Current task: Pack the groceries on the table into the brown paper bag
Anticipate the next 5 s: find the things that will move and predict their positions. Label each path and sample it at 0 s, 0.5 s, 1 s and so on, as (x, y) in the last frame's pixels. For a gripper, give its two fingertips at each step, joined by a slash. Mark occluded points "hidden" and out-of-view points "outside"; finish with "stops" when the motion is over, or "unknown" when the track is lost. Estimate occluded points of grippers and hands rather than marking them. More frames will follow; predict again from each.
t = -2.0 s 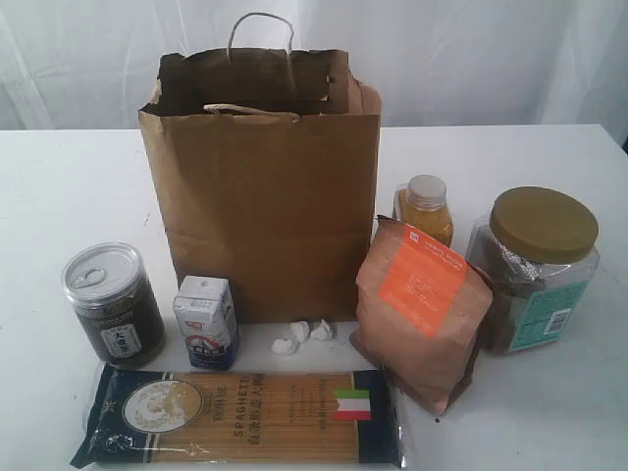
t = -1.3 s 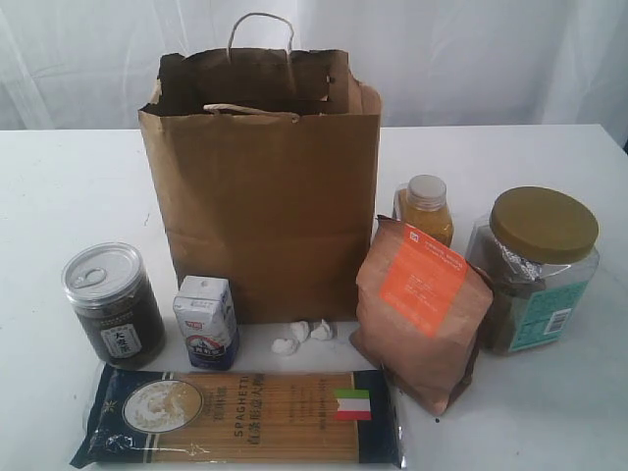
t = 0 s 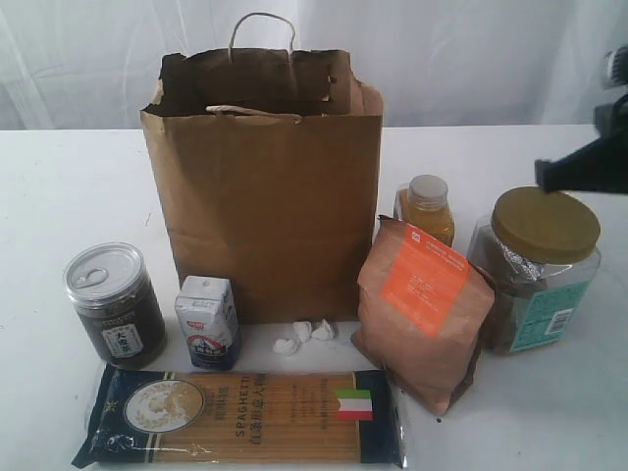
robot's right gripper: (595, 125)/(595, 125) (538, 222)/(538, 222) (541, 179)/(541, 179) (600, 243)/outside (577, 253)/outside (527, 282)/outside (515, 305)/(617, 273) (502, 313)/(597, 289) (486, 293)/(576, 270) (488, 285)/(568, 265) (492, 283)/(564, 275)

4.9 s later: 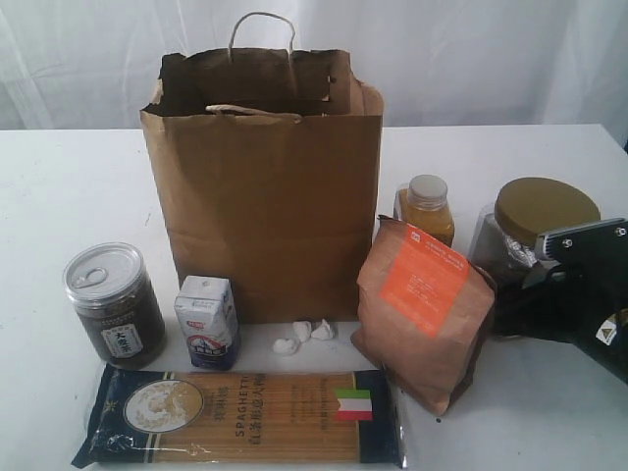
clear jar with gold lid: (533, 258) (538, 254) (560, 225) (576, 140) (453, 0) (325, 3) (268, 24) (252, 45) (245, 46) hidden hidden
robot's right gripper: (491, 284)/(564, 273) (493, 284)/(565, 278) (520, 249)/(596, 254) (557, 149)/outside outside outside (253, 37)/(310, 4) (224, 69)/(277, 36) (222, 77)/(274, 46) (216, 61)/(276, 31) (212, 52)/(279, 21)

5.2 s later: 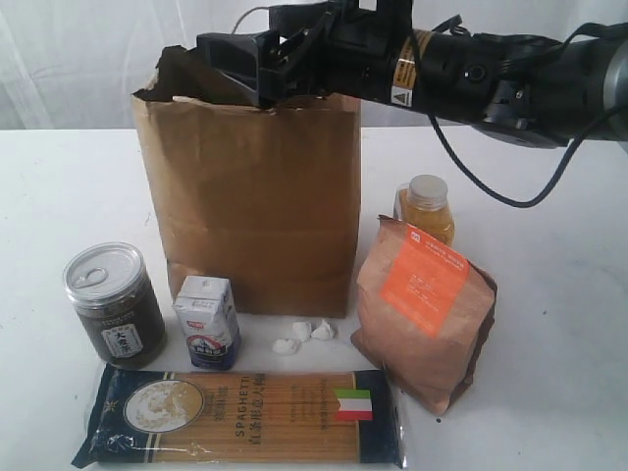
brown paper bag with handles: (253, 181) (238, 178) stops
robot's right gripper: (203, 41)/(269, 14) outside (474, 5)/(549, 18) (478, 18)/(547, 29) outside (452, 103)/(543, 84) (423, 105)/(519, 101) (396, 149)/(484, 152) (371, 188)/(456, 181) (364, 206)/(448, 202) (397, 224)/(446, 223)

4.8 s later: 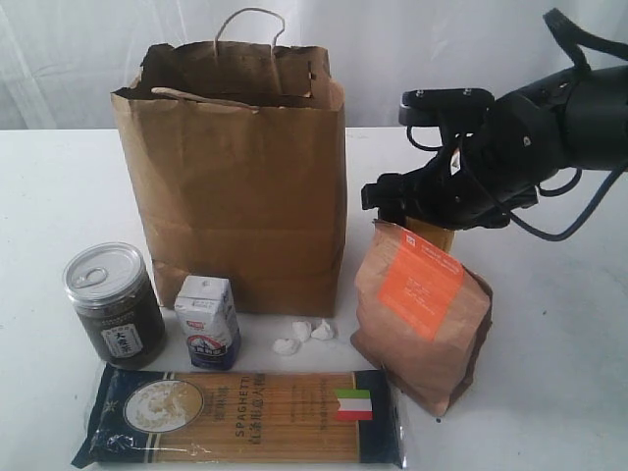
bottle of yellow grains: (422, 235) (423, 236) (454, 174) (486, 111) (437, 63) (334, 24) (257, 0) (275, 34) (284, 77) (290, 102) (295, 109)
robot's right gripper: (384, 221)/(451, 221) (398, 224)/(447, 222) (429, 197)/(483, 189) (483, 126)/(547, 124) outside outside outside outside (242, 24)/(292, 6) (257, 72)/(305, 52) (260, 79)/(307, 59)

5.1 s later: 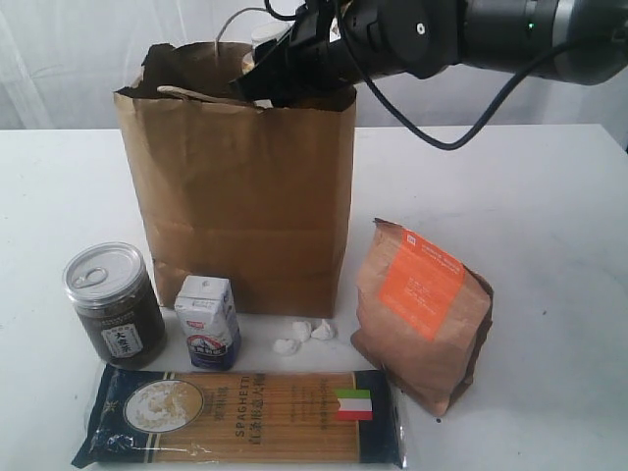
brown paper bag with handles: (241, 178) (248, 178) (254, 179) (250, 178) stops
robot's right gripper: (260, 79)/(307, 59) (258, 77)/(308, 58) (245, 66)/(317, 41) (246, 46)/(322, 23) outside outside outside outside outside outside outside

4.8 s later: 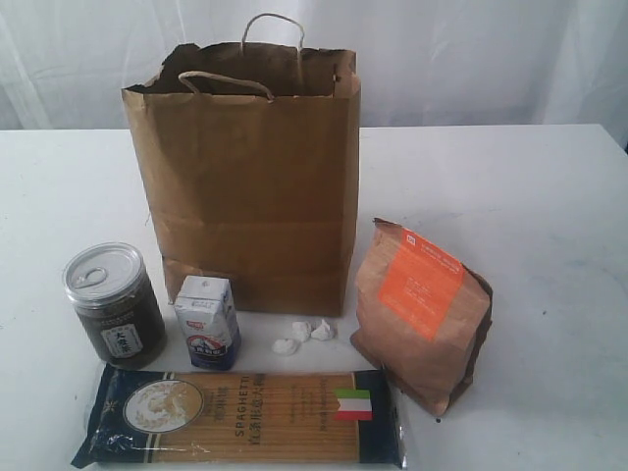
dark can with silver pull-tab lid: (115, 305) (115, 305) (115, 305) (115, 305) (115, 305) (115, 305) (115, 305) (114, 304) (113, 301) (109, 286) (97, 220)
robot's left gripper: outside outside outside/(2, 159) (2, 139)/(81, 185) (29, 174)/(108, 209) (90, 178)/(141, 242) (104, 201)/(146, 268) (99, 209)/(143, 272) (102, 215)/(139, 266) (91, 194)/(133, 243) (61, 136)/(122, 165)

